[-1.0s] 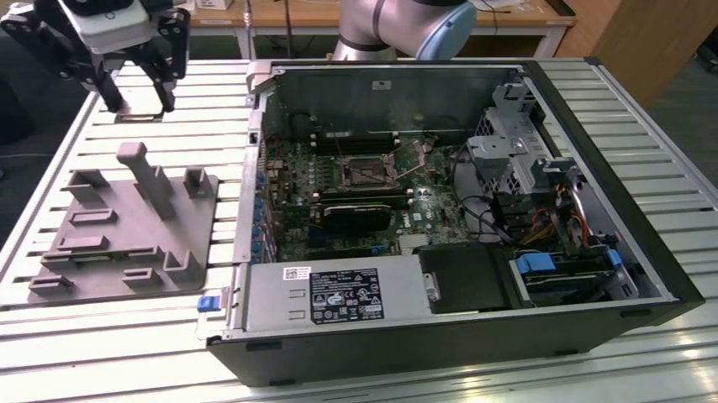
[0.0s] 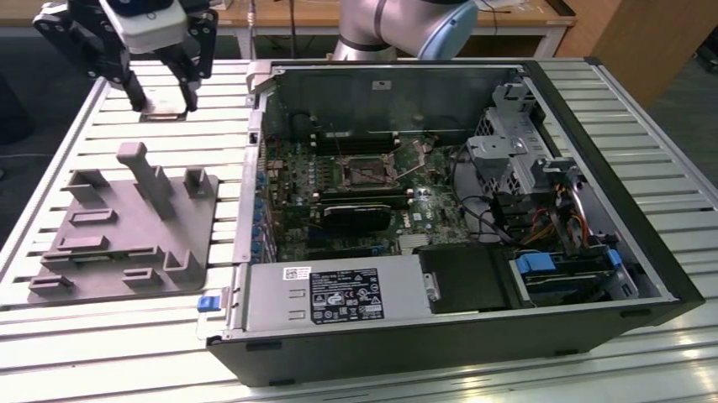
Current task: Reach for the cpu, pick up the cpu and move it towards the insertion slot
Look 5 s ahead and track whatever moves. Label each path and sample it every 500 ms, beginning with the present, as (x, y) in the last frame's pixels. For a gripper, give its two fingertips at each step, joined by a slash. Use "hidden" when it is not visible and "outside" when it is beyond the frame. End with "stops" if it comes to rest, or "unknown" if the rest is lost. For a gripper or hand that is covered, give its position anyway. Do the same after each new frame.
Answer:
square silver CPU: (164, 104) (175, 104) (190, 104) (204, 103) (219, 103) (234, 102) (250, 101) (269, 100) (291, 99) (314, 98) (328, 98)
gripper: (199, 106)/(155, 107) (211, 106)/(168, 106) (224, 106)/(181, 106) (237, 105)/(195, 105) (251, 105)/(209, 105) (266, 105)/(224, 104) (281, 104)/(240, 104) (299, 104)/(258, 103) (318, 103)/(278, 102) (337, 103)/(298, 102) (356, 102)/(318, 101)

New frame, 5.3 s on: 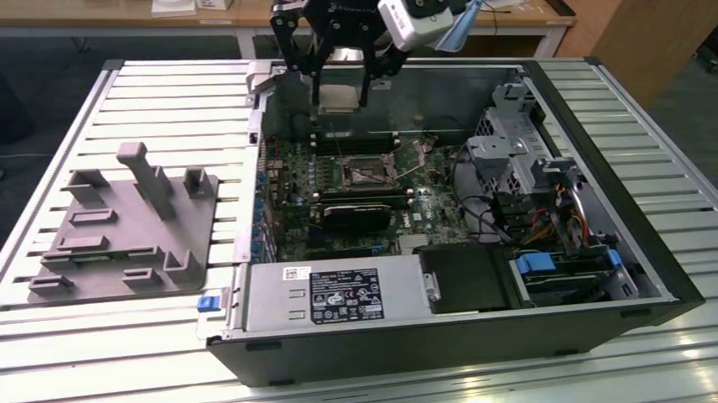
square silver CPU: (339, 98) (342, 100) (346, 101) (348, 102) (349, 101) (354, 98) (362, 95) (372, 93) (381, 91) (386, 85) (388, 82)
gripper: (362, 102)/(323, 101) (365, 103)/(326, 103) (370, 105)/(332, 106) (371, 105)/(333, 106) (372, 104)/(335, 105) (374, 101)/(338, 102) (381, 98)/(345, 99) (390, 96)/(355, 96) (401, 93)/(367, 94) (406, 89)/(373, 89) (407, 84)/(374, 85)

